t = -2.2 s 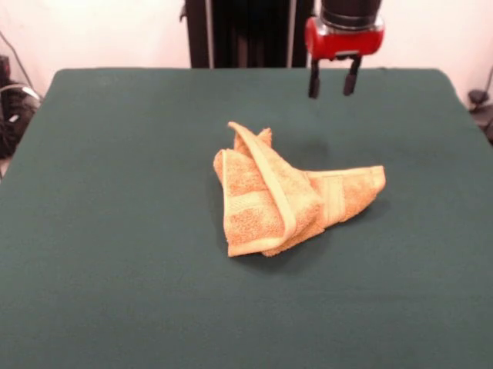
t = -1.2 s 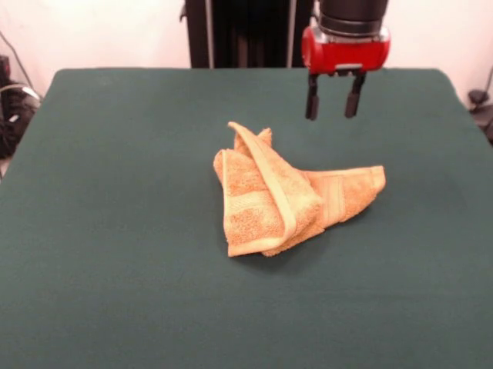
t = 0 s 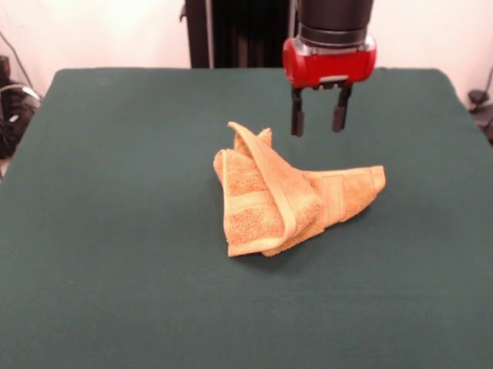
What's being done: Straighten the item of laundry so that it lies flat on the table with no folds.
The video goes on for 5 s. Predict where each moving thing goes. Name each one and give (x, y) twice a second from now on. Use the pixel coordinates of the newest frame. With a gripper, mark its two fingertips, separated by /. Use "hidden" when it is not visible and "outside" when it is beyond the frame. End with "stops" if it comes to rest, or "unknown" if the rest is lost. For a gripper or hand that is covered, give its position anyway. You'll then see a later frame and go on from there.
gripper: (335, 129)/(305, 132) (335, 128)/(306, 133) (328, 125)/(299, 132) (323, 120)/(295, 128) (320, 115)/(291, 123) (327, 117)/(297, 125) (299, 118)/(268, 125) (277, 119)/(245, 126) (273, 122)/(241, 128) (265, 126)/(234, 132) (267, 134)/(237, 140)

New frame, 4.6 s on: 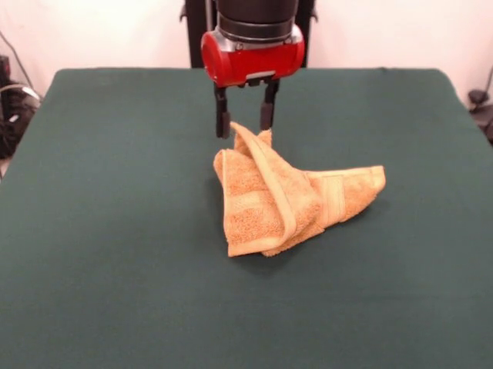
orange towel: (283, 197) (283, 197) (283, 197) (283, 197) (284, 197) (285, 196) (287, 195) (287, 195) (287, 192) (288, 186) (290, 182)
gripper: (263, 126)/(232, 132) (269, 136)/(239, 143) (276, 144)/(248, 152) (281, 150)/(254, 158) (284, 153)/(257, 161) (284, 155)/(269, 160) (277, 157)/(277, 157) (281, 157)/(281, 157) (289, 144)/(289, 144) (297, 126)/(297, 126) (309, 124)/(309, 124)

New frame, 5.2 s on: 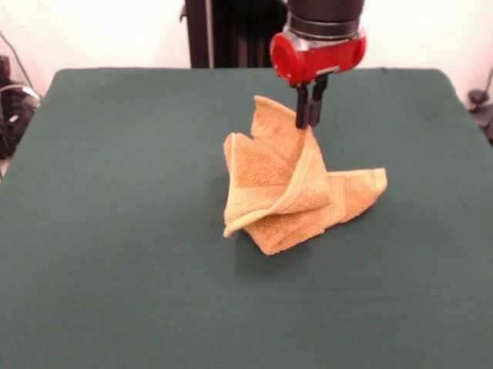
orange towel: (291, 181) (309, 170) (327, 158) (345, 151) (350, 149) (359, 148) (355, 185) stops
gripper: (312, 124)/(312, 124) (336, 121)/(336, 121) (374, 110)/(374, 110) (401, 98)/(401, 98) (409, 90)/(409, 90) (425, 84)/(425, 84) (447, 81)/(447, 81) (467, 86)/(467, 86) (465, 86)/(465, 86) (446, 89)/(446, 89) (409, 113)/(409, 113)

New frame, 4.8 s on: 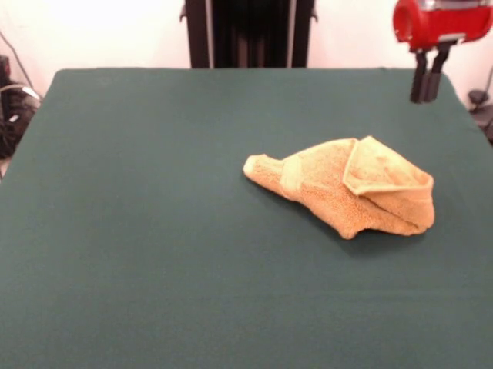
gripper: (423, 103)/(423, 103) (375, 133)/(375, 133) (362, 150)/(337, 152) (361, 155)/(330, 158) (362, 155)/(331, 158) (362, 157)/(331, 159) (363, 166)/(333, 169) (371, 168)/(343, 171) (373, 169)/(345, 172) (373, 173)/(345, 176) (372, 180)/(344, 183)

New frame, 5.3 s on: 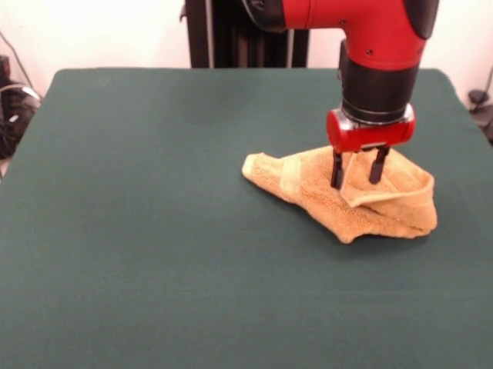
orange towel: (353, 190) (351, 191) (351, 194) (351, 194) (353, 194) (353, 194) (353, 194) (352, 195) (347, 202) (344, 220) (344, 228)
gripper: (371, 182)/(343, 186) (368, 186)/(341, 190) (367, 194)/(339, 198) (368, 197)/(340, 201) (355, 204)/(355, 204) (356, 204)/(355, 204) (356, 203)/(355, 203) (357, 200)/(356, 200) (351, 204)/(350, 204) (341, 227)/(340, 227) (345, 234)/(344, 234)

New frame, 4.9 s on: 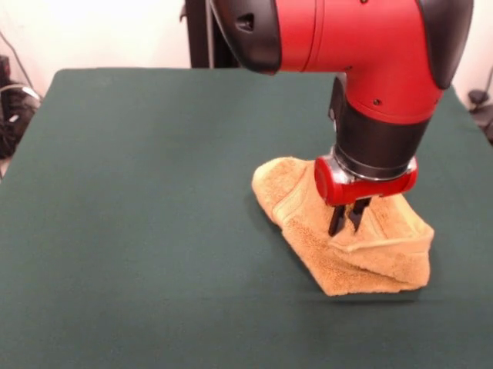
gripper: (344, 233)/(344, 233) (345, 233)/(345, 233) (365, 216)/(335, 222) (365, 210)/(335, 216) (369, 201)/(339, 206) (372, 175)/(343, 180) (376, 182)/(347, 187) (377, 186)/(349, 191) (378, 178)/(351, 183) (369, 172)/(342, 177) (357, 173)/(331, 177)

